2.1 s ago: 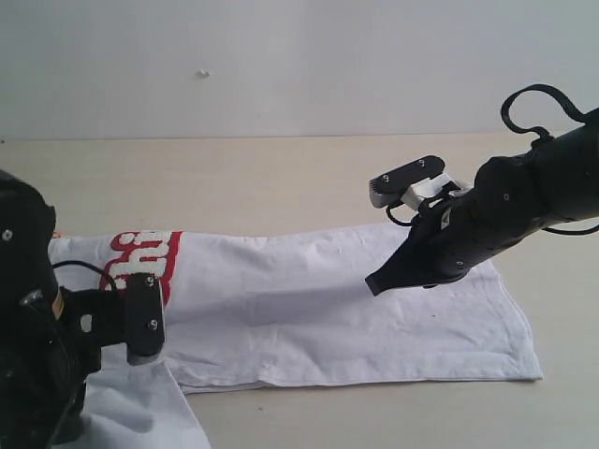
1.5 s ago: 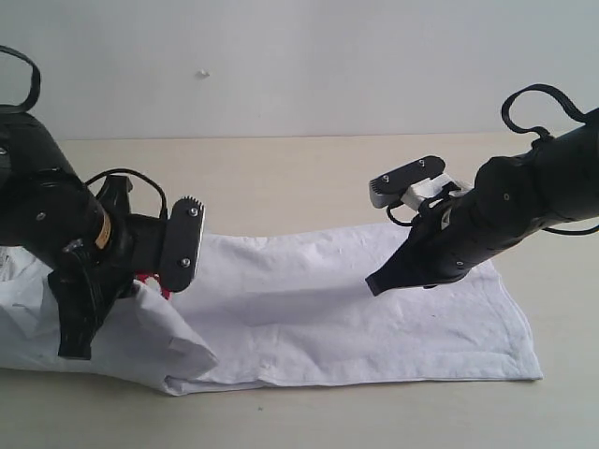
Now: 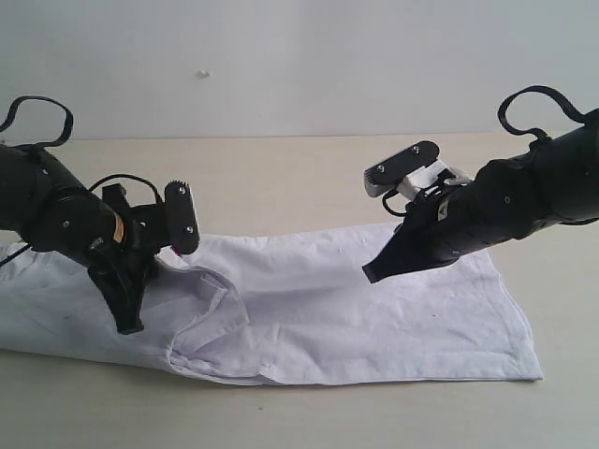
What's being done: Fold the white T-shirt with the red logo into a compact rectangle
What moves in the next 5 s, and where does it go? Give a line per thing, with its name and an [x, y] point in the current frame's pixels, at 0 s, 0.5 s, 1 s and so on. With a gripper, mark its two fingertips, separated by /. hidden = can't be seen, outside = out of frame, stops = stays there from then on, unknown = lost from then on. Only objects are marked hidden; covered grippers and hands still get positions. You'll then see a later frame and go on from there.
white T-shirt with red logo: [269, 308] [268, 305] [268, 303] [268, 302] [268, 302] [268, 302] [271, 302] [283, 300] [309, 287] [345, 284] [380, 281]
robot's left gripper: [155, 277]/[155, 278] [175, 233]/[181, 247] outside outside outside outside/[4, 295] [3, 309]/[18, 300] [43, 272]/[48, 267] [112, 201]/[115, 195] [248, 195]/[253, 191] [350, 168]/[357, 166]
robot's right gripper: [395, 253]/[395, 252] [393, 243]/[394, 243] [397, 253]/[397, 253] [399, 260]/[399, 260] [399, 262]/[399, 262] [400, 265]/[400, 265] [401, 268]/[401, 268] [401, 268]/[401, 268] [414, 223]/[414, 223] [491, 238]/[491, 238] [543, 249]/[543, 249]

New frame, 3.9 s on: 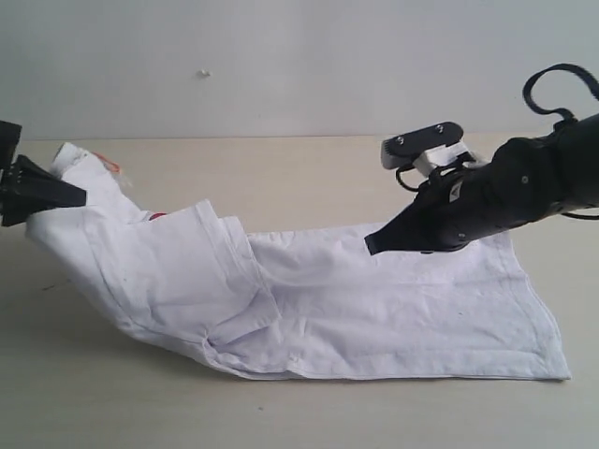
white T-shirt with red logo: [301, 288] [338, 284] [374, 281] [404, 284] [434, 287] [439, 296] [438, 305] [445, 308] [429, 300] [367, 279] [304, 286]
robot's left gripper: [84, 209]/[87, 204] [225, 196]/[229, 192] [328, 168]/[335, 166] [420, 192]/[427, 191] [459, 172]/[468, 170] [463, 197]/[505, 190] [312, 237]/[336, 245] [310, 267]/[334, 276] [321, 276]/[344, 286] [235, 252]/[259, 262] [171, 299]/[194, 310]
robot's right gripper: [401, 237]/[402, 237] [475, 233]/[475, 233] [542, 249]/[543, 249] [544, 249]/[545, 249] [564, 234]/[565, 234] [590, 220]/[591, 220] [538, 248]/[538, 248] [524, 271]/[524, 271] [516, 289]/[516, 289] [512, 286]/[512, 286] [436, 267]/[437, 267]

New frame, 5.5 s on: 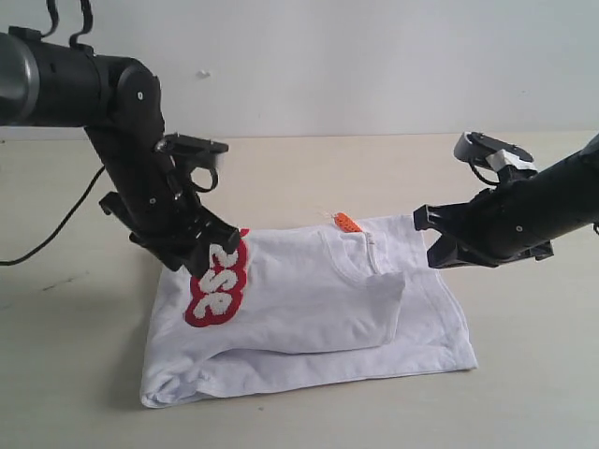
white T-shirt with red logo: [299, 309] [299, 309] [298, 315] [297, 318] [291, 317] [289, 315] [293, 308] [295, 304] [298, 299] [328, 310] [347, 342]
robot's left gripper: [180, 267]/[205, 277] [175, 269]/[200, 279] [183, 262]/[208, 271] [188, 263]/[214, 272] [195, 264]/[220, 272] [193, 278]/[217, 288] [219, 319]/[242, 325] [199, 369]/[225, 386] [203, 367]/[229, 381] [207, 358]/[234, 371] [209, 355]/[236, 368]
robot's right gripper: [427, 262]/[428, 262] [383, 305]/[399, 307] [356, 309]/[399, 317] [370, 310]/[418, 319] [344, 301]/[377, 313] [333, 279]/[335, 280] [318, 189]/[320, 191] [317, 188]/[320, 189] [338, 195]/[340, 195] [413, 223]/[416, 222] [449, 358]/[452, 357]

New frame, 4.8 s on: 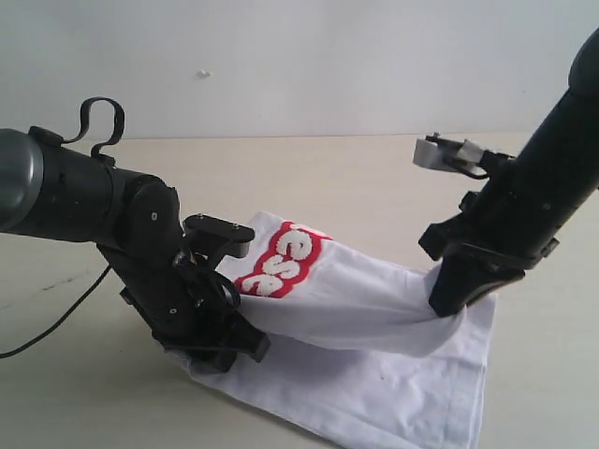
white T-shirt with red logo: [344, 332] [351, 357] [351, 357] [349, 357] [335, 358] [314, 358] [304, 357] [303, 350] [300, 337] [296, 338] [293, 341]
robot's left gripper: [208, 357]/[235, 370] [210, 355]/[237, 367] [194, 350]/[222, 364] [234, 281]/[262, 290] [230, 327]/[256, 338] [203, 380]/[230, 394] [235, 293]/[261, 306] [223, 285]/[247, 297] [202, 294]/[226, 304] [167, 263]/[191, 271] [158, 230]/[184, 238]
robot's right gripper: [436, 310]/[439, 309] [425, 417]/[440, 409] [428, 404]/[453, 387] [414, 417]/[414, 416] [439, 418]/[439, 418] [392, 307]/[393, 307] [384, 318]/[384, 318] [409, 398]/[410, 398] [395, 361]/[396, 361] [384, 317]/[384, 316] [381, 354]/[381, 354]

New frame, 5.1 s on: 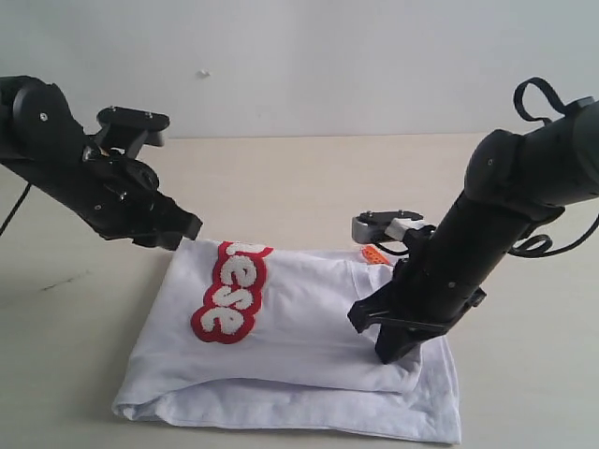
robot's left gripper: [155, 239]/[181, 247] [142, 253]/[170, 257] [123, 245]/[155, 251] [79, 268]/[113, 279] [53, 267]/[87, 277] [52, 265]/[86, 277] outside outside outside outside outside
robot's right gripper: [377, 357]/[377, 356] [415, 261]/[415, 261] [445, 228]/[445, 228] [481, 224]/[482, 224] [506, 227]/[506, 227] stops

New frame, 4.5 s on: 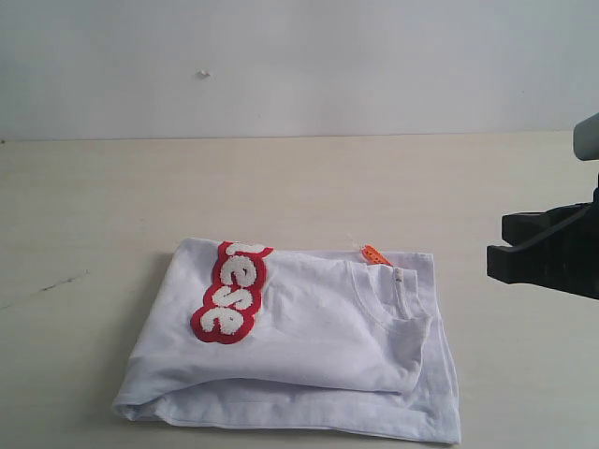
robot's right gripper: [506, 227]/[506, 227] [506, 227]/[506, 227] [506, 227]/[506, 227] [506, 227]/[506, 227] [506, 227]/[506, 227] [506, 227]/[506, 227] [505, 226]/[506, 226] outside outside outside outside

